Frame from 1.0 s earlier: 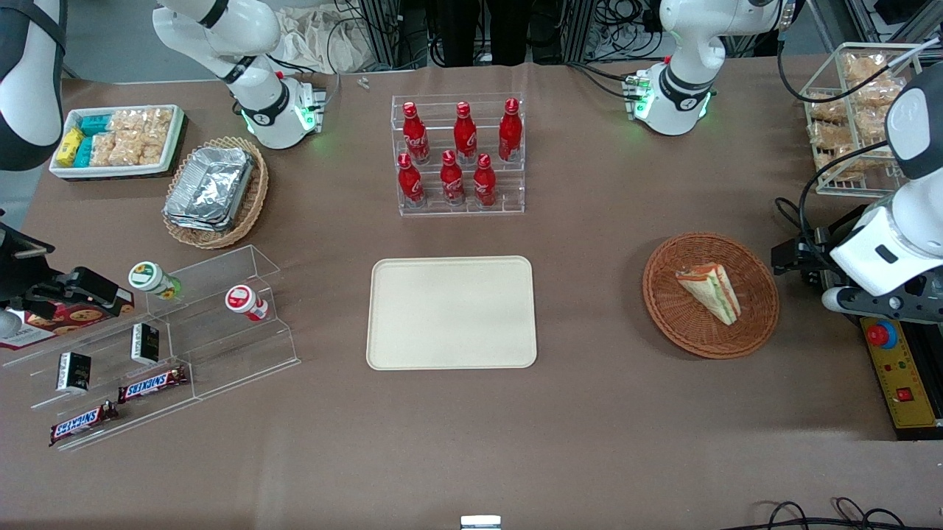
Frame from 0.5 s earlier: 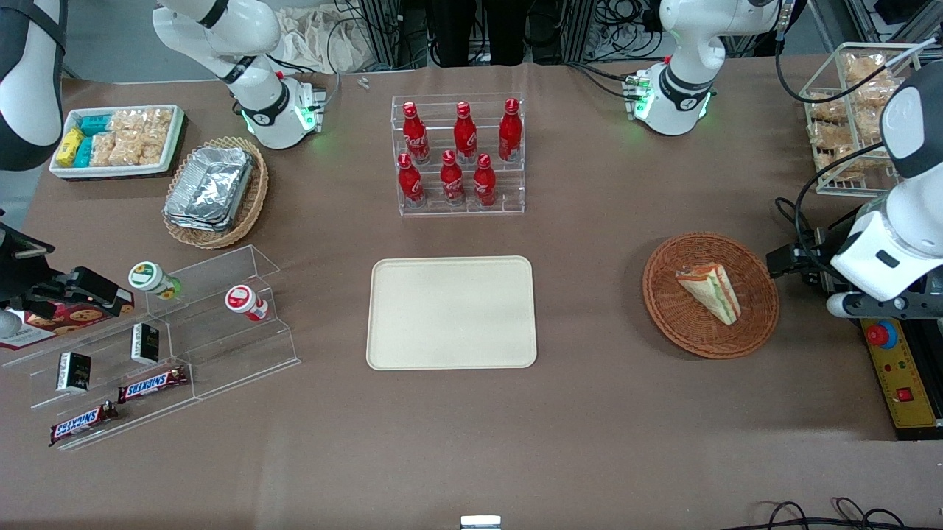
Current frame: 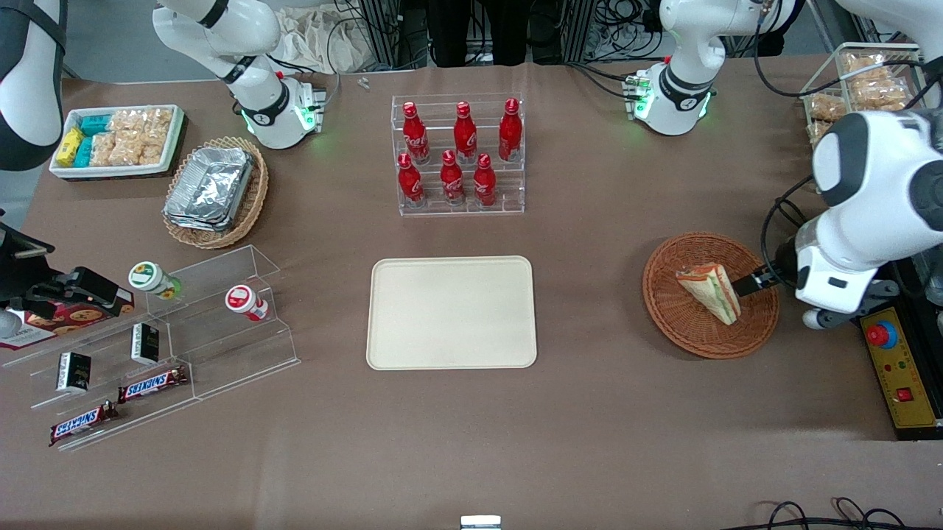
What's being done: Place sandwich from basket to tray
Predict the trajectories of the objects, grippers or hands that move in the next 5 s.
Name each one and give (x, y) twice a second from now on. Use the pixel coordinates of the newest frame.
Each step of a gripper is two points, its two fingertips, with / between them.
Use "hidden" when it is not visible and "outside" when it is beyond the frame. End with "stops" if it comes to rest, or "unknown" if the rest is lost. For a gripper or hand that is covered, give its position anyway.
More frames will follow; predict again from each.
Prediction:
triangular wrapped sandwich: (712, 292) (712, 292) (712, 292) (712, 292) (712, 292) (723, 291) (756, 278) (671, 280) (550, 289) (532, 300) (514, 310)
gripper: (739, 291)/(782, 270) (717, 290)/(746, 264) (709, 293)/(735, 265) (702, 296)/(727, 269) (699, 296)/(717, 275) (712, 290)/(720, 281) (765, 272)/(772, 266) (663, 260)/(673, 257) (529, 277)/(538, 277) (504, 301)/(512, 301) (500, 303)/(517, 303)

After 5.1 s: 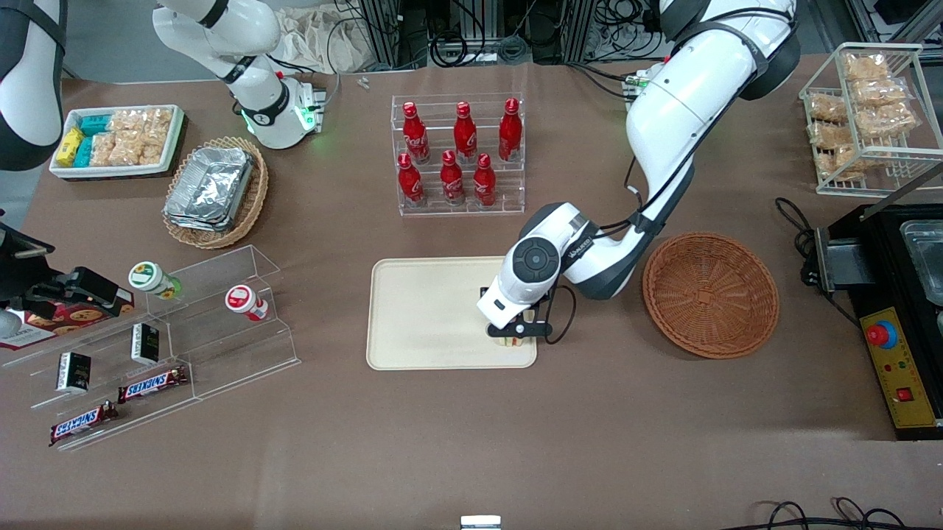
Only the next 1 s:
gripper: (497, 304)/(521, 304) (513, 320)/(557, 316) (629, 301)/(681, 295)

